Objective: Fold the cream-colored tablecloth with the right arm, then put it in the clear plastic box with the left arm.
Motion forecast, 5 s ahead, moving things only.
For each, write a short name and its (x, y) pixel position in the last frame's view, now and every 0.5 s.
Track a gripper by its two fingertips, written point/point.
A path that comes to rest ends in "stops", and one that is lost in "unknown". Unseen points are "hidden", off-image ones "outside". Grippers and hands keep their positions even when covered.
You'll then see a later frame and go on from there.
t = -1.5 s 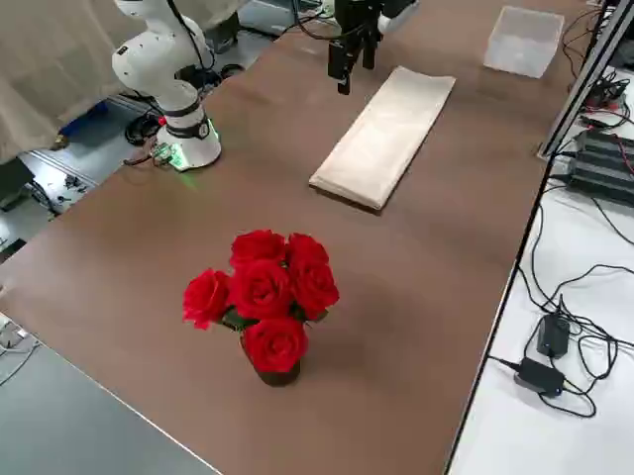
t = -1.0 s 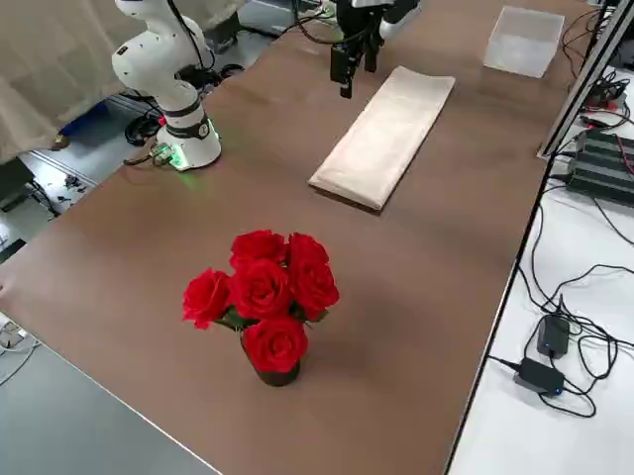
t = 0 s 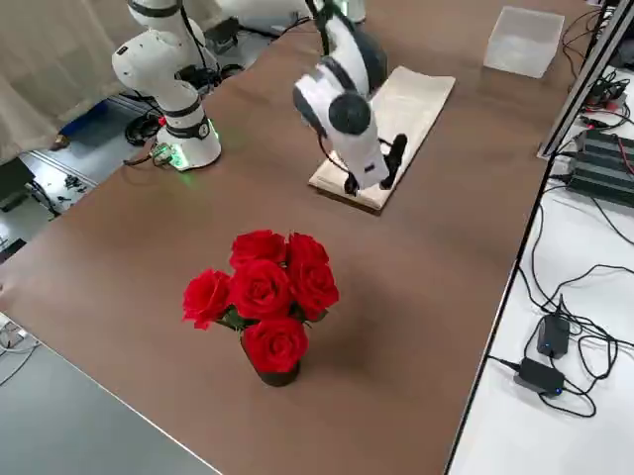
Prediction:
cream-colored tablecloth: (384, 136) (384, 136) (384, 136) (384, 136) (384, 136) (384, 136) (384, 136) (386, 134) (388, 132) (390, 128) (391, 119)
left gripper: (351, 194)/(374, 171) (350, 196)/(366, 173) (350, 198)/(358, 175) (349, 198)/(356, 176) (349, 197)/(355, 176) (350, 195)/(354, 181) (351, 194)/(354, 187) (354, 189)/(356, 185) (357, 182)/(359, 178) (361, 168)/(363, 165) (369, 127)/(372, 124)

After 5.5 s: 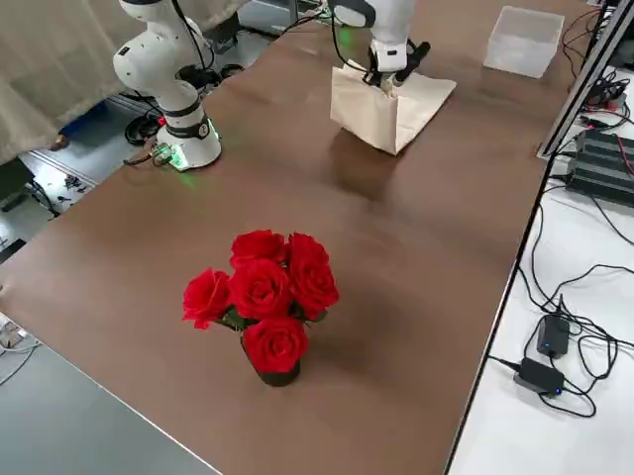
cream-colored tablecloth: (387, 108) (390, 95) (393, 88) (396, 86) (399, 86) (401, 86) (403, 86) (404, 87) (405, 91) (405, 94) (405, 98)
left gripper: (374, 85)/(377, 83) (384, 60)/(387, 58) (395, 47)/(398, 45) (402, 45)/(405, 43) (406, 44)/(409, 42) (410, 43)/(412, 41) (409, 42)/(412, 40) (406, 42)/(409, 40) (408, 52)/(411, 50) (411, 58)/(416, 52) (415, 60)/(422, 49)

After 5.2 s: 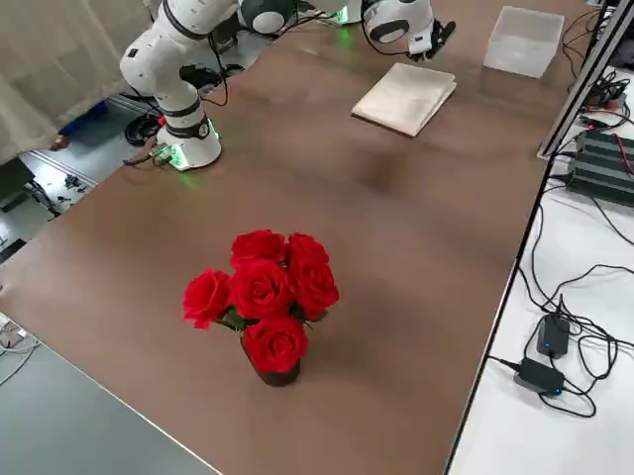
left gripper: (416, 61)/(424, 47) (421, 71)/(435, 53) (426, 81)/(446, 59) (394, 88)/(417, 64) (376, 93)/(401, 68) (374, 97)/(399, 73) (372, 102)/(397, 78) (371, 104)/(395, 81) stops
right gripper: outside outside outside outside outside outside (429, 65)/(435, 67) (429, 69)/(435, 69) (430, 74)/(436, 71) (431, 78)/(437, 74) (432, 80)/(436, 77)

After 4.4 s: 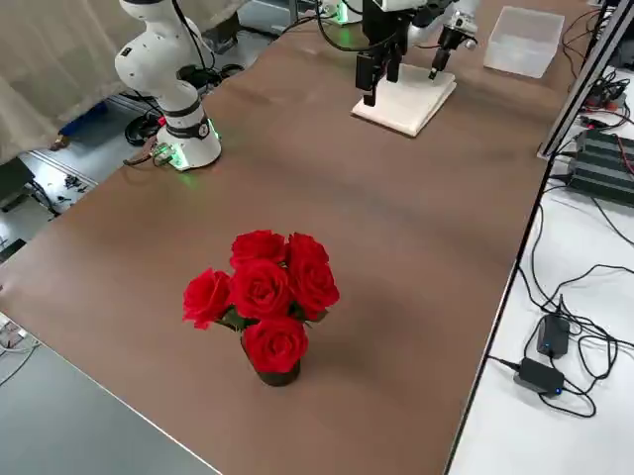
right gripper: (431, 78)/(437, 73) (432, 80)/(436, 76) (433, 81)/(436, 79) (436, 77)/(439, 75) (439, 72)/(442, 71) (442, 67)/(445, 66) (438, 68)/(441, 66) (433, 69)/(436, 67) (427, 71)/(430, 69) (422, 71)/(425, 69) (425, 64)/(428, 62)

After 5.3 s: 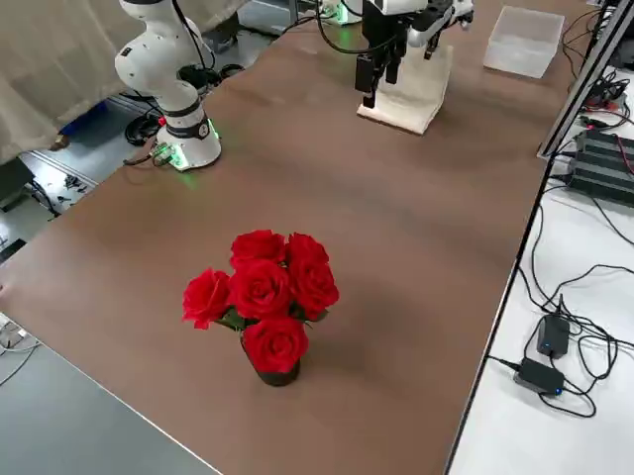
cream-colored tablecloth: (407, 91) (406, 91) (405, 92) (404, 95) (403, 97) (402, 101) (400, 105) stops
right gripper: (426, 59)/(429, 57) (424, 62)/(427, 60) (421, 68)/(424, 67) (418, 78)/(421, 77) (415, 88)/(418, 87) (409, 98)/(412, 97) (402, 108)/(405, 107) (396, 109)/(400, 105) (389, 108)/(395, 101) (397, 97)/(402, 89) (417, 81)/(422, 77)

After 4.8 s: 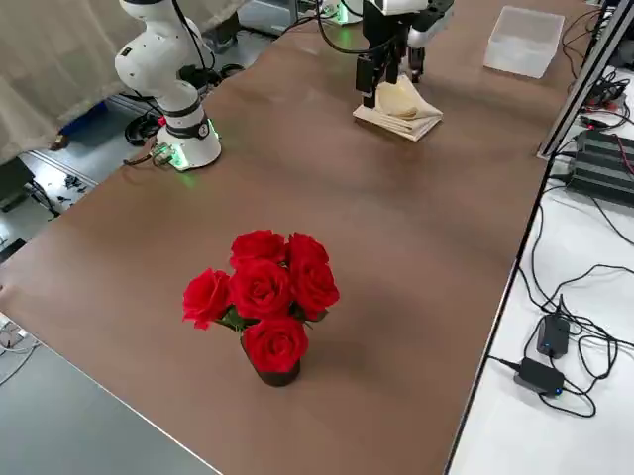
right gripper: (414, 82)/(419, 76) (420, 80)/(427, 78) (426, 78)/(434, 80) (426, 81)/(434, 86) (415, 92)/(423, 99) (410, 95)/(420, 101) (406, 98)/(417, 103) (402, 102)/(413, 104) (402, 103)/(409, 102) (406, 101)/(411, 100) (410, 99)/(414, 97)

